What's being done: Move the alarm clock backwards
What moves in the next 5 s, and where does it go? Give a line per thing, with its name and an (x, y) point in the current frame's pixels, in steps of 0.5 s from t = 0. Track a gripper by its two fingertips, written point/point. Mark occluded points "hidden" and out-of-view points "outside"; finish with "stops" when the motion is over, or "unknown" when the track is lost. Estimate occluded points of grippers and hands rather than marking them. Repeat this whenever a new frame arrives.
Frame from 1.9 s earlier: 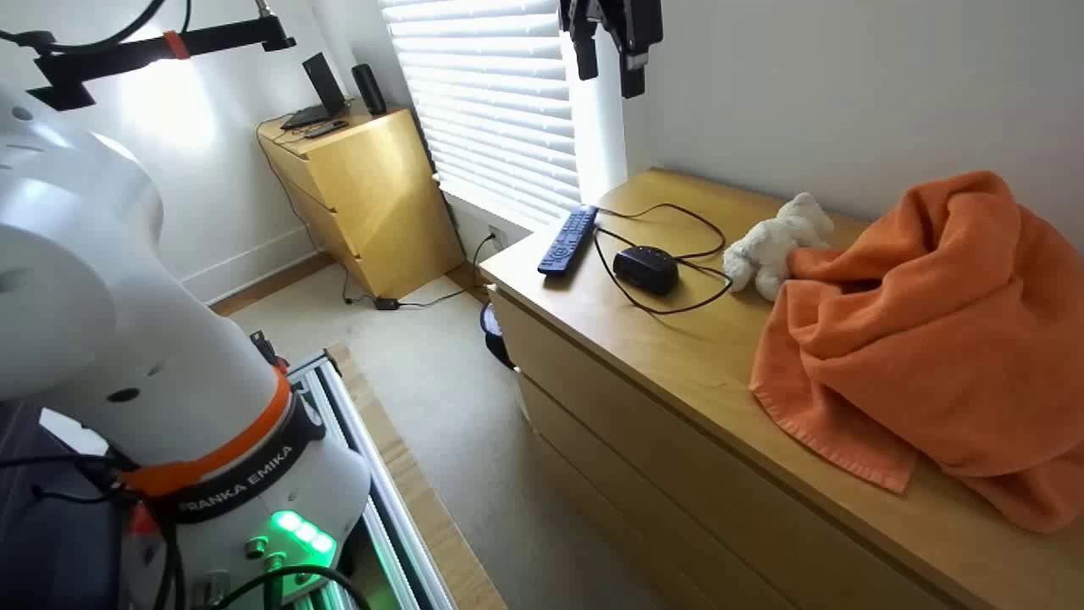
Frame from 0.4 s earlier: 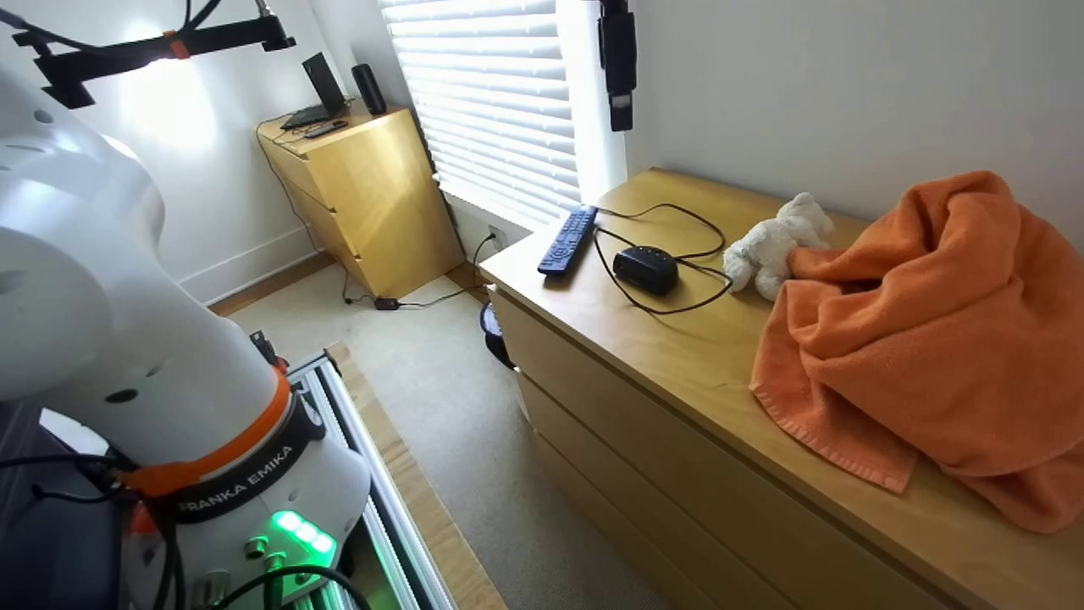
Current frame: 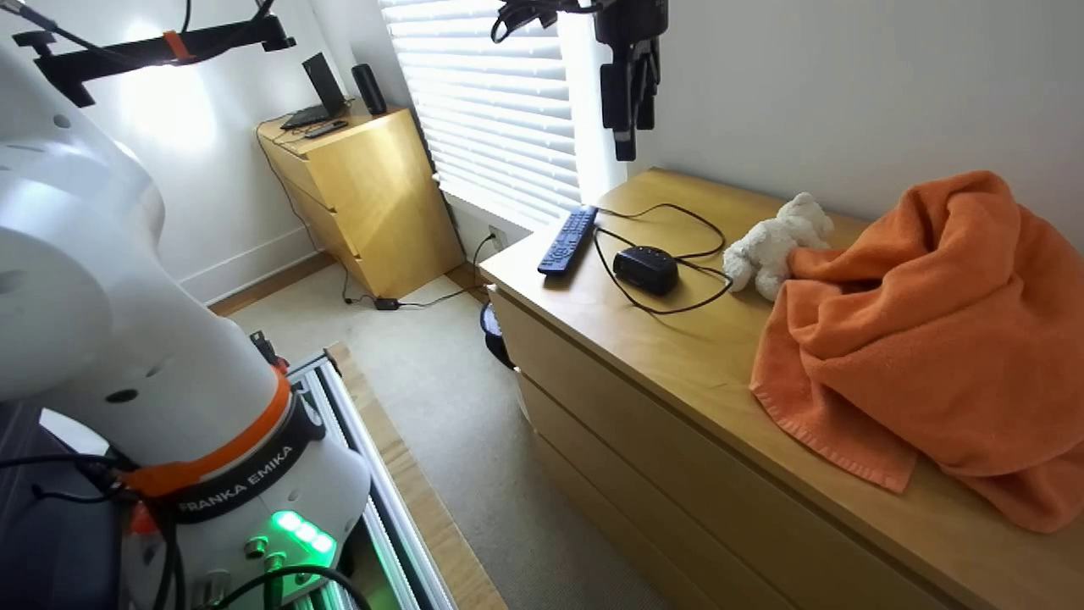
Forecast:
black alarm clock: (645, 269) (645, 269) (645, 269) (645, 269) (645, 269) (645, 269) (647, 266) (650, 262) (652, 258) (688, 203) (705, 183)
gripper: (630, 160)/(647, 131) (621, 212)/(650, 186) (629, 247)/(656, 219) (630, 250)/(657, 222) (625, 258)/(656, 231) (637, 273)/(668, 246) (636, 284)/(666, 259) (641, 289)/(667, 266) (648, 280)/(671, 257) (684, 225)/(700, 193) (725, 194)/(738, 159)

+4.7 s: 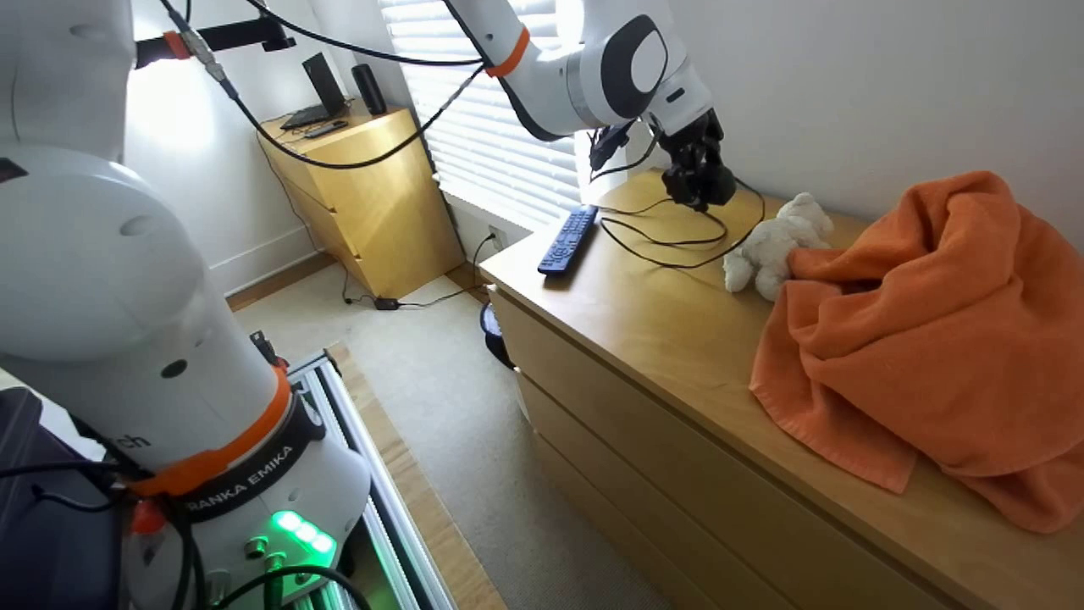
black alarm clock: (700, 185) (708, 182) (717, 178) (723, 173) (716, 171) (729, 186) (750, 195) stops
gripper: (702, 209)/(717, 174) (725, 192)/(737, 158) (721, 198)/(733, 166) (724, 196)/(736, 163) (717, 187)/(727, 154) (731, 207)/(740, 175) (752, 213)/(762, 180) (760, 218)/(774, 183) (753, 213)/(769, 177) (717, 167)/(733, 139) (690, 125)/(687, 109)

